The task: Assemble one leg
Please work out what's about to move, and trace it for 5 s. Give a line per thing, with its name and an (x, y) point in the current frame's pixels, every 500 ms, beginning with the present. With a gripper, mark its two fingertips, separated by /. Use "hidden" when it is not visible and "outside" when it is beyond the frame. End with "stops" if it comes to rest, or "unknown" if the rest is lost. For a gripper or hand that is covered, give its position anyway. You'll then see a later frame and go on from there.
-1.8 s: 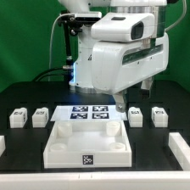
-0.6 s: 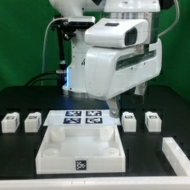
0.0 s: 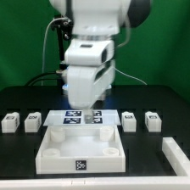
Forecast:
white square tabletop: (81, 149) (81, 149) (81, 149) (81, 149) (80, 149) (78, 150) (104, 156) (125, 160) (130, 162) stops
robot gripper: (89, 123)/(99, 109) (87, 128)/(94, 113) (85, 132)/(89, 117) (82, 136)/(83, 122) (82, 135)/(83, 126) (82, 134)/(83, 131) (103, 139)/(103, 135) (121, 143)/(120, 139) (125, 146)/(124, 142) (125, 149)/(123, 137) (125, 149)/(121, 132)

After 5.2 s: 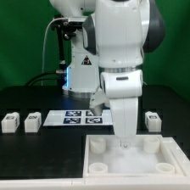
robot gripper: (125, 148)/(121, 131) (134, 123)/(140, 108) (135, 120)/(164, 110) (135, 118)/(173, 112) (136, 117)/(173, 113) (136, 116)/(174, 114) (136, 116)/(172, 116) (138, 118)/(175, 119) (138, 122)/(174, 123) (151, 123)/(163, 123) (151, 123)/(163, 123)

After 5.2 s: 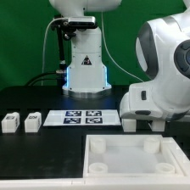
white tagged table leg: (157, 121) (164, 106) (172, 90) (174, 90) (172, 99) (172, 120) (171, 135) (168, 141) (166, 147) stops
robot gripper: (151, 123)/(163, 123) (156, 105)/(172, 104) (161, 87)/(181, 85) (162, 84)/(185, 81) (159, 90)/(186, 87) (159, 111)/(185, 107) (158, 128)/(185, 123) (152, 136)/(184, 129) (148, 143)/(184, 134) (145, 144)/(185, 134) (144, 145)/(188, 135)

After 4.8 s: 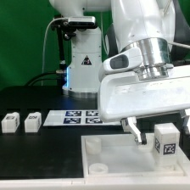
white square tabletop: (128, 161) (128, 161) (128, 161) (129, 161) (131, 161) (132, 163) stops
white tagged table leg: (166, 147) (166, 147) (166, 147) (166, 147) (166, 148) (167, 149) (165, 149) (165, 149) (167, 149) (169, 149) (169, 149)
robot gripper: (143, 145)/(186, 134) (145, 146)/(188, 136) (148, 147)/(188, 137) (150, 145)/(183, 140) (153, 141)/(176, 144) (156, 134)/(172, 146) (159, 132)/(176, 148) (150, 136)/(188, 147) (151, 142)/(185, 146) (158, 142)/(177, 147) (160, 142)/(173, 151)

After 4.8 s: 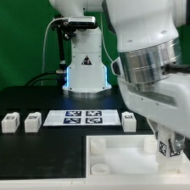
robot gripper: (159, 141)/(174, 150) (161, 142)/(173, 152) (153, 145)/(185, 146) (155, 146)/(187, 143) (157, 143)/(180, 147) (159, 140)/(177, 151) (154, 141)/(187, 150) (148, 147)/(188, 144) (153, 149)/(186, 144) (157, 145)/(179, 149) (158, 143)/(176, 153)

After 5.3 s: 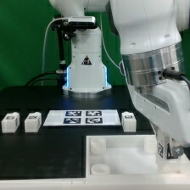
white square tabletop: (132, 163) (132, 163) (132, 163) (132, 163) (132, 163) (132, 163) (132, 163) (131, 160) (130, 154) (128, 158) (128, 159)
white tagged table leg: (169, 152) (169, 152) (169, 152) (169, 152) (170, 152) (171, 153) (169, 153) (171, 152) (175, 150) (165, 148) (163, 148)
robot gripper: (160, 143)/(175, 156) (149, 145)/(188, 150) (146, 151)/(188, 142) (155, 148)/(182, 148) (160, 143)/(177, 153) (162, 144)/(178, 155) (152, 145)/(188, 152) (158, 144)/(188, 145) (170, 141)/(186, 142) (174, 141)/(183, 142) (174, 140)/(184, 142)

